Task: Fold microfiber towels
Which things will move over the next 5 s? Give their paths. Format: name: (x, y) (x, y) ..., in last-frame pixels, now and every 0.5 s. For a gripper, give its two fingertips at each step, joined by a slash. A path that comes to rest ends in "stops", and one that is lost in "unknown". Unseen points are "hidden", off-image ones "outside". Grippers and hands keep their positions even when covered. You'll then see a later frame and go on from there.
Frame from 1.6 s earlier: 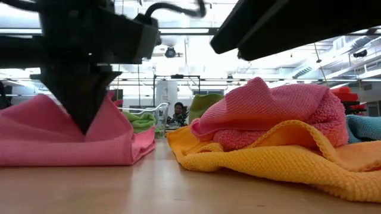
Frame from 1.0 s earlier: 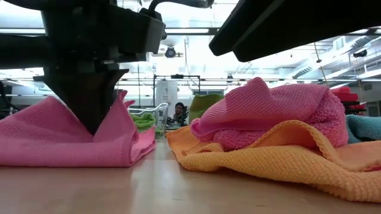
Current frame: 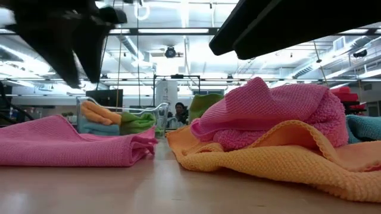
folded pink towel: (67, 144) (66, 145) (66, 145) (65, 145) (65, 144) (66, 145) (66, 145) (67, 144) (68, 144) (68, 144) (58, 151)
robot's left gripper: (94, 83)/(76, 88) (79, 122)/(65, 121) (54, 124)/(46, 123) (37, 124)/(37, 124) (49, 119)/(46, 119) (59, 117)/(48, 119) (62, 113)/(3, 115) (72, 127)/(28, 155) (75, 132)/(47, 159) (67, 148)/(54, 161) outside
robot's right gripper: (234, 58)/(212, 53) (232, 53)/(209, 50) (230, 52)/(208, 49) (229, 50)/(207, 48) (229, 50)/(207, 47) (229, 49)/(207, 47) (228, 48)/(207, 47) (223, 47)/(204, 48) (221, 45)/(203, 46) (221, 45)/(203, 46) (223, 42)/(203, 44)

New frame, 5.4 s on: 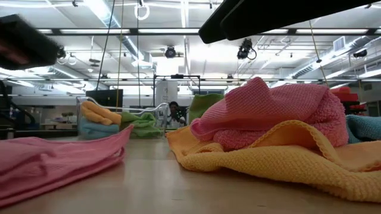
folded pink towel: (39, 163) (33, 129) (38, 123) (37, 127) (40, 132) (46, 136) (48, 140) stops
robot's left gripper: outside outside outside outside outside (2, 115)/outside (62, 113)/(42, 116) (84, 104)/(70, 110) (81, 92)/(64, 93) (79, 126)/(59, 134) (73, 136)/(66, 138)
robot's right gripper: (221, 38)/(201, 41) (151, 70)/(150, 67) (125, 119)/(131, 112) (133, 150)/(139, 142) (133, 154)/(139, 145) (133, 156)/(139, 147) stops

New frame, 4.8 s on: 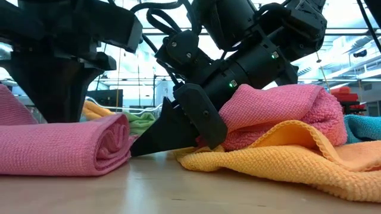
crumpled pink towel: (272, 118) (272, 118) (272, 118) (272, 118) (272, 118) (272, 118) (278, 116) (291, 113) (304, 111) (290, 111) (278, 114)
robot's left gripper: (73, 130)/(65, 133) (68, 138)/(67, 138) (84, 124)/(82, 124) (65, 98)/(52, 97) (41, 143)/(33, 146) (35, 116)/(28, 117) (30, 143)/outside (36, 114)/(3, 117) (58, 109)/(34, 118) (44, 137)/(26, 144) (31, 151)/(19, 156)
robot's right gripper: (131, 156)/(137, 147) (131, 156)/(137, 147) (130, 155)/(137, 147) (130, 155)/(136, 147) (130, 155)/(136, 147) (130, 155)/(136, 146) (130, 155)/(136, 146) (131, 154)/(137, 146) (164, 129)/(161, 111) (109, 142)/(105, 104) (114, 152)/(86, 109)

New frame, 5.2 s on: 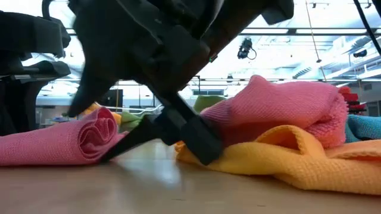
folded pink towel: (44, 141) (40, 140) (49, 141) (68, 126) (68, 113) (67, 104) (65, 103) (70, 99) (97, 74) (120, 71) (132, 88)
robot's left gripper: (30, 152)/(19, 157) (30, 152)/(20, 157) (20, 100)/outside (52, 117)/outside (75, 116)/(40, 139) (86, 118)/(65, 138) (80, 136)/(73, 143) (73, 121)/(71, 123) (98, 81)/(98, 83) (122, 74)/(122, 76) (138, 90)/(138, 90)
robot's right gripper: (104, 161)/(72, 118) (83, 175)/(58, 142) (89, 149)/(87, 144) (94, 129)/(94, 127) (93, 97)/(94, 96) (85, 81)/(86, 81) (84, 83)/(86, 82) (148, 72)/(145, 69) (186, 72)/(183, 68) (195, 87)/(194, 84) (202, 86)/(199, 82)

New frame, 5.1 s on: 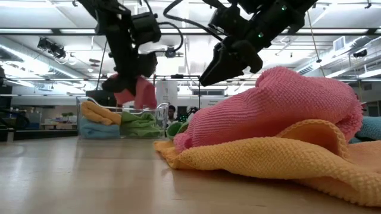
folded pink towel: (133, 91) (133, 97) (120, 99) (115, 102) (125, 102) (134, 103) (133, 109) (134, 107) (140, 95) (149, 82) (148, 78)
clear plastic bin with folded towels: (122, 120) (122, 120) (122, 120) (113, 120) (110, 120) stops
robot's left gripper: (137, 94)/(137, 94) (134, 99)/(133, 99) (127, 95)/(126, 96) (117, 106)/(116, 106) (137, 87)/(137, 88) (148, 101)/(148, 102) (139, 113)/(136, 115) (140, 108)/(135, 113) (150, 93)/(150, 94) (154, 83)/(154, 83) (157, 83)/(158, 82)
robot's right gripper: (202, 84)/(200, 81) (204, 81)/(202, 79) (198, 73)/(196, 72) (198, 71)/(196, 71) stops

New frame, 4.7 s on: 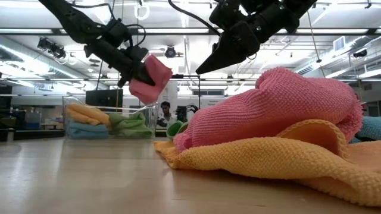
folded pink towel: (149, 80) (147, 77) (135, 95) (146, 70) (151, 42) (154, 24) (157, 20) (162, 20) (165, 18) stops
robot's left gripper: (154, 85)/(155, 84) (151, 81)/(151, 81) (140, 94)/(140, 93) (149, 65)/(150, 64) (158, 40)/(158, 39) (165, 21)/(165, 21) (165, 22)/(165, 22) (171, 19)/(171, 19) (172, 19)/(172, 18) (172, 14)/(172, 11) (173, 15)/(173, 13)
robot's right gripper: (198, 71)/(196, 72) (198, 67)/(195, 68) (198, 65)/(195, 66) (170, 45)/(173, 44) (175, 31)/(178, 38) (170, 17)/(169, 28) (166, 9)/(162, 9) (167, 24)/(168, 8) (170, 17)/(172, 1) (165, 3)/outside (163, 6)/outside

